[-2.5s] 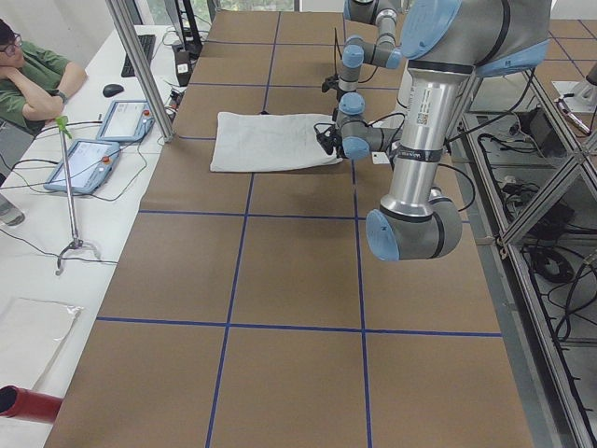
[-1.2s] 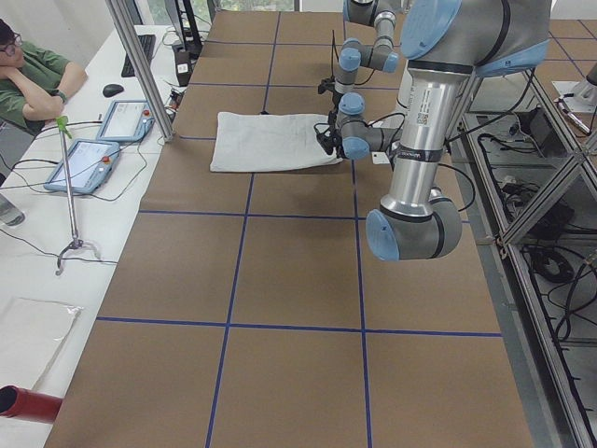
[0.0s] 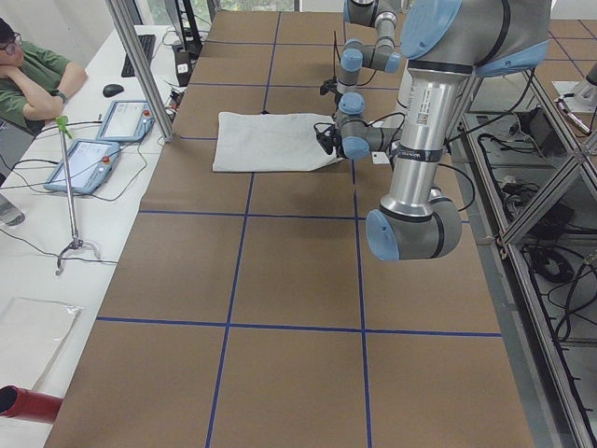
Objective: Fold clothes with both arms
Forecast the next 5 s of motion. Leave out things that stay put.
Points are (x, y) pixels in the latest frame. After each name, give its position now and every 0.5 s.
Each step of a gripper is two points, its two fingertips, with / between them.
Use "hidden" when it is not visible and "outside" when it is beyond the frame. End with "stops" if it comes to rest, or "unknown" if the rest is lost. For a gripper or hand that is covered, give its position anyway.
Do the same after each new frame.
light grey garment: (275, 142) (278, 141) (281, 141) (295, 142) (296, 143) (292, 144) (288, 144) (284, 145) stops
robot's left gripper: (338, 156)/(338, 156) (338, 155)/(338, 154) (342, 147)/(342, 147) (361, 133)/(361, 133) (364, 129)/(364, 129) (342, 128)/(341, 128) (315, 132)/(315, 132) (304, 131)/(303, 131) (295, 135)/(294, 134) (286, 136)/(285, 136) (275, 143)/(275, 143)
robot's right gripper: (337, 130)/(340, 126) (338, 126)/(339, 126) (340, 119)/(340, 118) (352, 110)/(353, 109) (348, 108)/(348, 107) (329, 103)/(330, 103) (308, 103)/(309, 102) (292, 104)/(292, 103) (284, 105)/(284, 105) (278, 109)/(279, 109) (274, 111)/(275, 111)

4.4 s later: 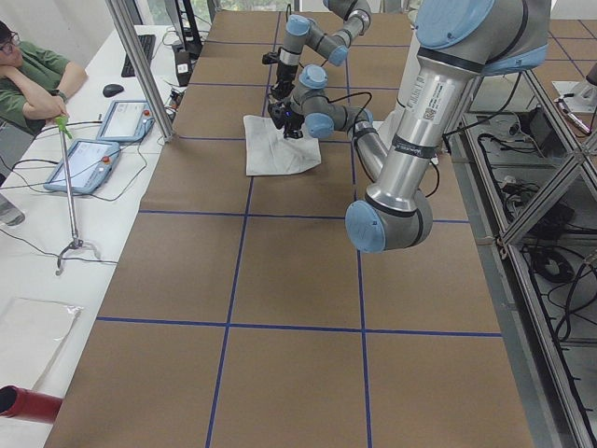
robot's left gripper: (288, 135)/(287, 135) (277, 142)/(277, 141) (272, 146)/(272, 145) (270, 149)/(270, 149) (266, 147)/(265, 146) (261, 153)/(255, 142) (275, 148)/(269, 136) (295, 147)/(290, 136) (297, 158)/(292, 147) (303, 164)/(298, 154) (309, 167)/(304, 157)
robot's right gripper: (279, 109)/(280, 109) (276, 110)/(276, 110) (269, 115)/(269, 115) (265, 118)/(266, 118) (263, 119)/(267, 118) (258, 116)/(271, 112) (259, 116)/(271, 112) (259, 115)/(271, 111) (257, 111)/(269, 107) stops

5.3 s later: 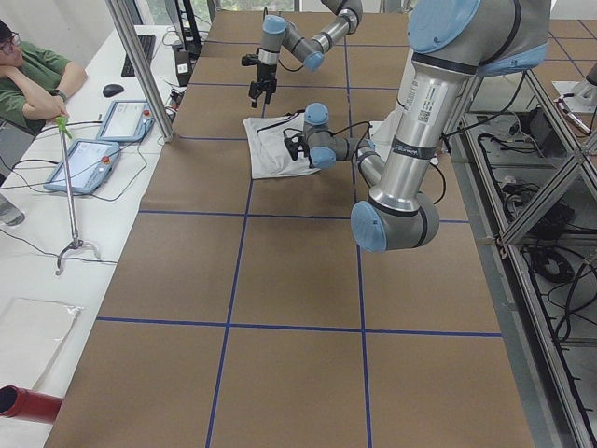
robot's left gripper: (312, 166)/(306, 156) (313, 158)/(305, 140) (296, 165)/(292, 145) (267, 196)/(269, 174) (249, 247)/(260, 223) (255, 288)/(271, 264) (256, 308)/(271, 280) (267, 314)/(278, 284) (271, 323)/(281, 292) stops
robot's right gripper: (255, 109)/(267, 105) (257, 105)/(268, 101) (264, 86)/(272, 80) (272, 68)/(276, 60) (286, 42)/(286, 33) (297, 30)/(295, 23) (294, 30)/(292, 23) (297, 26)/(296, 20) (302, 19)/(303, 12) (309, 11)/(308, 3) (306, 5)/outside

